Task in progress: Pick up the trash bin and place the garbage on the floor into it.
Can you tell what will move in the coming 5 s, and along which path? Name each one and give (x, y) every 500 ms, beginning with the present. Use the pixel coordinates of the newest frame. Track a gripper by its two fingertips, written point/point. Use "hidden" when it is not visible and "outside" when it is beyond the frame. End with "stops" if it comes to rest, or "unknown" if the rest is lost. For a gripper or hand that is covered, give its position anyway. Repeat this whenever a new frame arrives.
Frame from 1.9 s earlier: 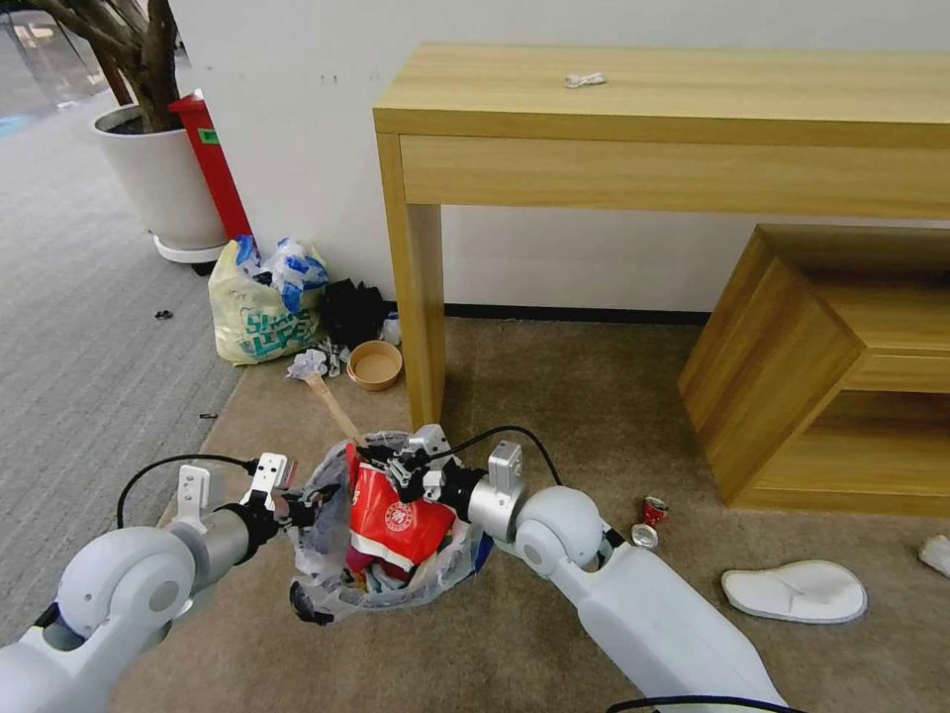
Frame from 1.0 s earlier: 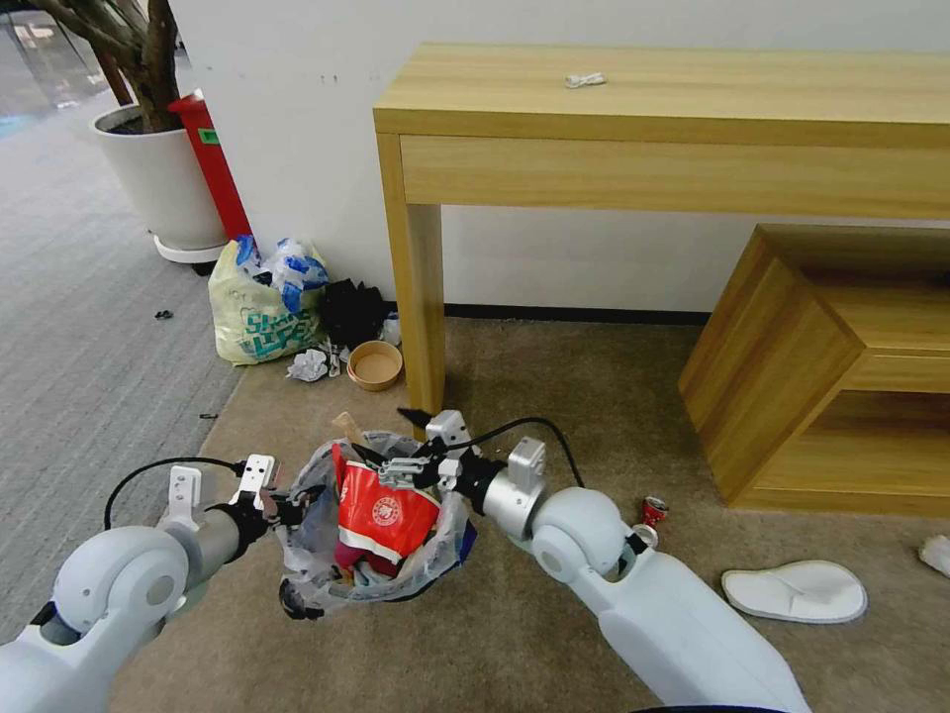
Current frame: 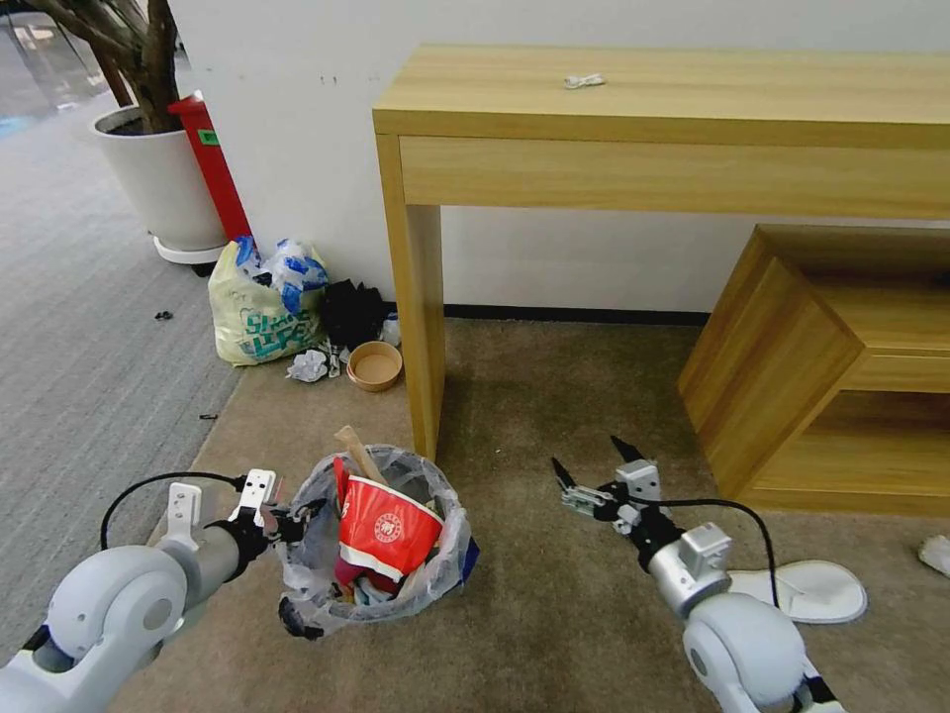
crushed red soda can: hidden (638, 526) (574, 524) (572, 523) (572, 523) (572, 523) (572, 523) (572, 523) (579, 510) (573, 495) (512, 469)
white slipper: (796, 591) (784, 593) (715, 591) stops
crumpled plastic wrapper: (947, 561) (941, 566) (891, 567) stops
robot's right gripper: (615, 440)/(556, 461) (633, 444)/(572, 462) (647, 468)/(587, 480) (645, 527)/(594, 528) (603, 529)/(554, 524) (597, 530)/(554, 523) (592, 537)/(553, 530) (583, 532)/(556, 527) (579, 533)/(561, 529) (588, 500)/(568, 497) (578, 417)/(556, 416)

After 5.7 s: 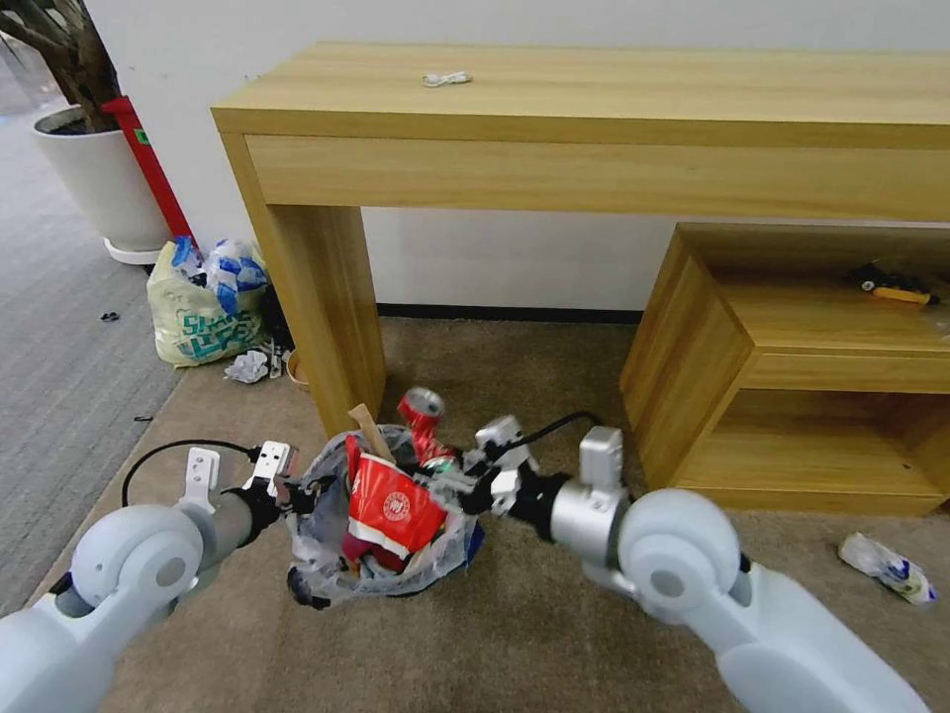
trash bin with plastic liner: (383, 514) (387, 514) (393, 515) (387, 514) (384, 513) (383, 516) (381, 520) (385, 530) (388, 534) stops
wooden spatula: (374, 440) (384, 435) (393, 435) (390, 437) (383, 438) (379, 442) (377, 445) (383, 453) stops
red paper bucket: (395, 508) (399, 506) (402, 508) (399, 507) (396, 505) (395, 510) (395, 514) (400, 523) (403, 526) stops
crushed red soda can: (427, 432) (410, 464) (395, 475) (393, 480) (401, 507) (401, 516) (399, 524) (402, 535) (406, 538) (411, 536) (414, 536)
white slipper: (710, 590) (710, 590) (710, 590) (710, 590) (710, 590) (710, 590) (710, 590) (702, 592) (665, 594) (628, 592) (617, 591)
crumpled plastic wrapper: (886, 567) (886, 567) (886, 567) (886, 567) (886, 567) (886, 567) (886, 567) (879, 570) (843, 572) (806, 570) (795, 569)
robot's left gripper: (333, 481)/(333, 481) (343, 482)/(343, 482) (346, 481)/(346, 481) (338, 481)/(338, 481) (334, 481)/(334, 481) (330, 484)/(330, 484) (327, 489)/(327, 489) (332, 496)/(332, 496) (337, 499)/(337, 499) stops
robot's right gripper: (423, 456)/(401, 470) (397, 487)/(375, 500) (387, 496)/(366, 507) (400, 482)/(357, 504) (422, 468)/(366, 497) (461, 419)/(407, 448) (565, 415)/(509, 440) (626, 444)/(569, 463) (630, 454)/(573, 473) (646, 472)/(592, 499) (669, 531)/(638, 576)

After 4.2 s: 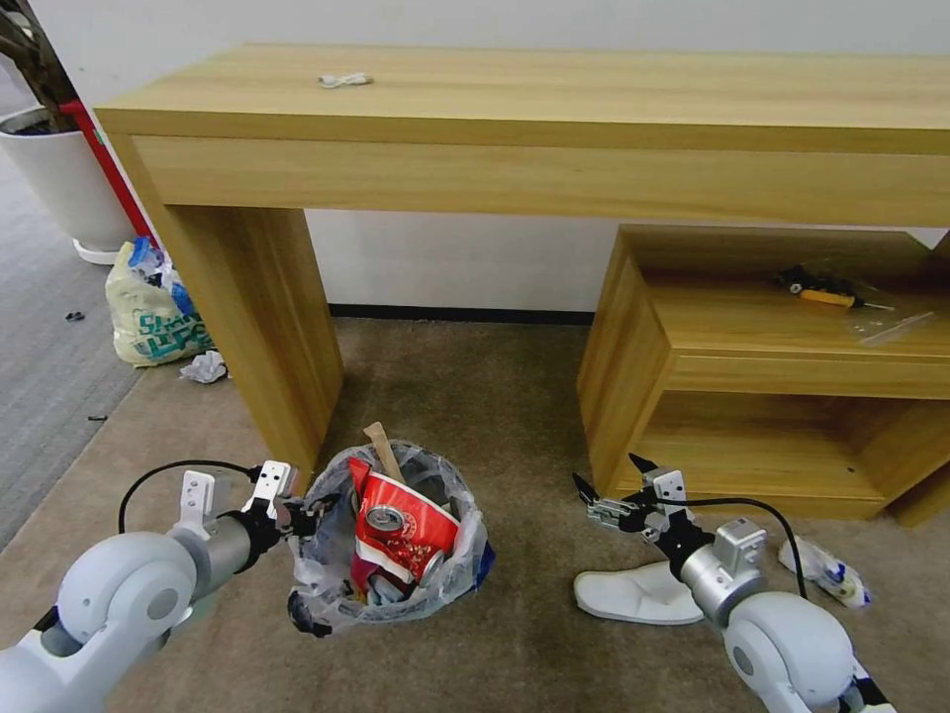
white slipper: (646, 594) (616, 591) (617, 591) (617, 591) (617, 591) (617, 591) (618, 591) (615, 581) (594, 528) (573, 474) (522, 431)
crumpled plastic wrapper: (824, 572) (794, 569) (796, 569) (796, 569) (796, 569) (796, 569) (796, 569) (796, 569) hidden hidden hidden
robot's right gripper: (632, 457)/(575, 477) (663, 485)/(616, 519) (668, 554)/(644, 601) (689, 569)/(674, 614) (668, 577)/(656, 619) (654, 587)/(644, 614) (640, 586)/(632, 611) (635, 595)/(635, 595) (629, 579)/(629, 579) (603, 507)/(603, 507) (545, 410)/(545, 410)

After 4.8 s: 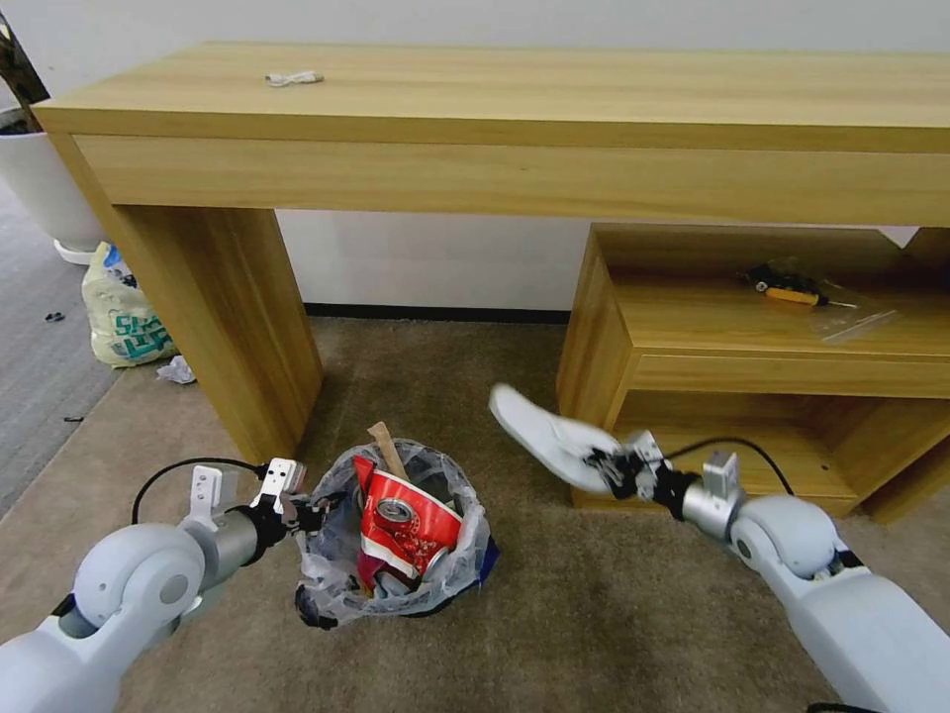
trash bin with plastic liner: (393, 533) (402, 516) (408, 503) (408, 507) (405, 507) (402, 508) (395, 507) (390, 507) (384, 507) stops
red paper bucket: (408, 526) (416, 509) (422, 497) (422, 501) (419, 501) (416, 502) (411, 501) (407, 501) (401, 502) stops
crushed red soda can: (416, 532) (422, 514) (428, 502) (428, 507) (422, 512) (416, 516) (409, 515) (405, 516) (399, 517) stops
white slipper: (561, 443) (463, 415) (379, 399) (359, 427) (364, 433) (370, 438) (363, 431) (361, 431) (354, 432) stops
robot's left gripper: (343, 498)/(344, 498) (344, 480)/(344, 481) (361, 467)/(362, 467) (358, 469)/(358, 469) (355, 468)/(355, 468) (352, 469)/(353, 469) (347, 468)/(347, 468) (343, 467)/(344, 467) (336, 471)/(336, 471) stops
robot's right gripper: (577, 455)/(577, 456) (488, 392)/(488, 392) (402, 409)/(401, 410) (392, 438)/(392, 438) (398, 456)/(398, 456) (408, 441)/(394, 454) (433, 418)/(392, 454) (458, 408)/(411, 450) (500, 391)/(449, 427) (578, 432)/(524, 454) (625, 456)/(569, 473)

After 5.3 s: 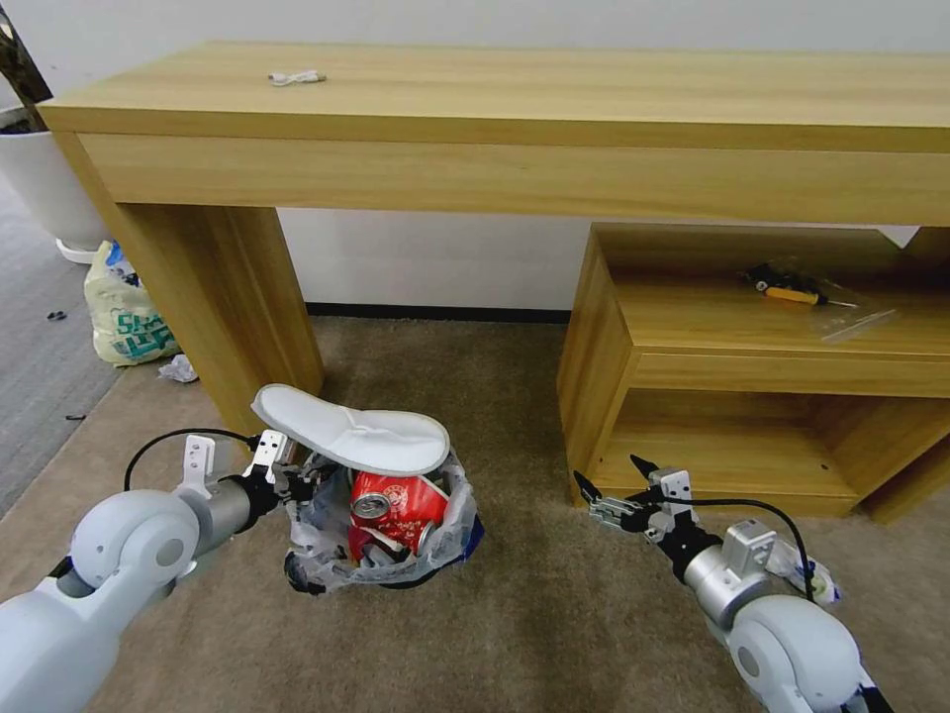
trash bin with plastic liner: (382, 508) (382, 510) (384, 512) (386, 515) (385, 517) (387, 517) (387, 517) (389, 518) (391, 521) (397, 523) (399, 519)
red paper bucket: (399, 504) (399, 505) (401, 507) (402, 510) (403, 513) (405, 513) (405, 513) (406, 514) (409, 516) (414, 522) (416, 522)
crushed red soda can: (398, 518) (398, 520) (399, 523) (399, 526) (400, 529) (401, 529) (402, 529) (403, 531) (406, 534) stops
white slipper: (352, 432) (353, 434) (353, 436) (354, 439) (355, 440) (357, 440) (358, 440) (360, 442) (368, 445) (376, 447) (381, 454)
crumpled plastic wrapper: (796, 569) (762, 561) (671, 557) (607, 557) (612, 558) (612, 556) (614, 544) (605, 481) (533, 420) (435, 399) (407, 421)
robot's left gripper: (334, 470)/(334, 470) (335, 470)/(335, 470) (336, 473)/(336, 473) (335, 476)/(336, 476) (337, 476)/(337, 476) (338, 475)/(339, 476) (340, 476)/(341, 476) (339, 476)/(339, 476) (343, 478)/(343, 478) (351, 478)/(351, 478) (356, 477)/(356, 477)
robot's right gripper: (633, 458)/(577, 474) (639, 462)/(583, 476) (640, 465)/(584, 479) (658, 500)/(608, 520) (643, 536)/(602, 558) (635, 548)/(601, 563) (618, 545)/(607, 550) (613, 485)/(613, 485) (526, 411)/(526, 411) (421, 394)/(421, 395) (395, 417)/(395, 417)

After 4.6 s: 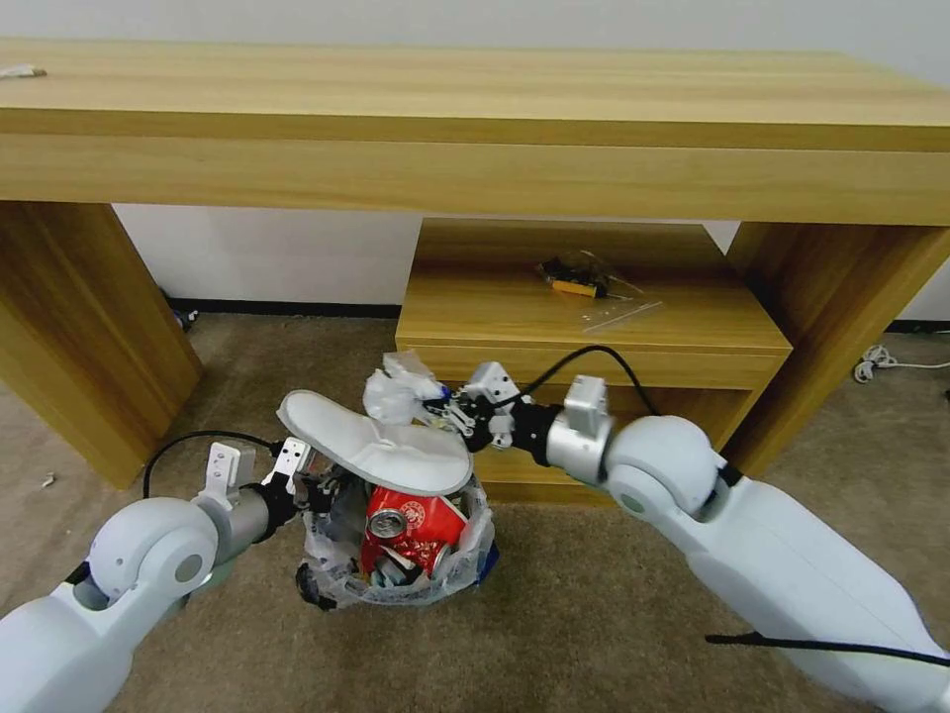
trash bin with plastic liner: (398, 523) (399, 518) (401, 513) (401, 510) (397, 508) (393, 506) (375, 503) (346, 500) (325, 505) (307, 512) (303, 519)
red paper bucket: (416, 523) (416, 522) (417, 521) (416, 523) (411, 522) (403, 519) (384, 515) (356, 510) (336, 515) (318, 522) (313, 528)
crushed red soda can: (413, 538) (411, 536) (410, 535) (406, 537) (398, 542) (394, 539) (377, 533) (350, 525) (330, 527) (313, 531) (308, 535)
white slipper: (377, 447) (382, 455) (386, 463) (385, 467) (377, 468) (371, 466) (354, 463) (325, 457) (303, 463) (283, 472) (276, 479)
crumpled plastic wrapper: (414, 397) (405, 428) (397, 459) (396, 467) (409, 466) (416, 468) (402, 471) (372, 464) (348, 466) (327, 470) (320, 474)
robot's left gripper: (352, 478)/(352, 478) (356, 476)/(356, 476) (357, 467)/(357, 467) (356, 467)/(356, 467) (350, 468)/(350, 468) (346, 468)/(346, 468) (329, 466)/(329, 467) (297, 466)/(298, 466) (266, 469)/(267, 469) (246, 486)/(246, 486) (248, 504)/(248, 504)
robot's right gripper: (411, 395)/(411, 395) (392, 425)/(392, 426) (399, 462)/(399, 463) (402, 466)/(398, 472) (420, 440)/(391, 477) (445, 422)/(399, 477) (495, 392)/(442, 439) (589, 385)/(529, 412) (680, 416)/(610, 428) (710, 421)/(638, 425) (714, 424)/(641, 425)

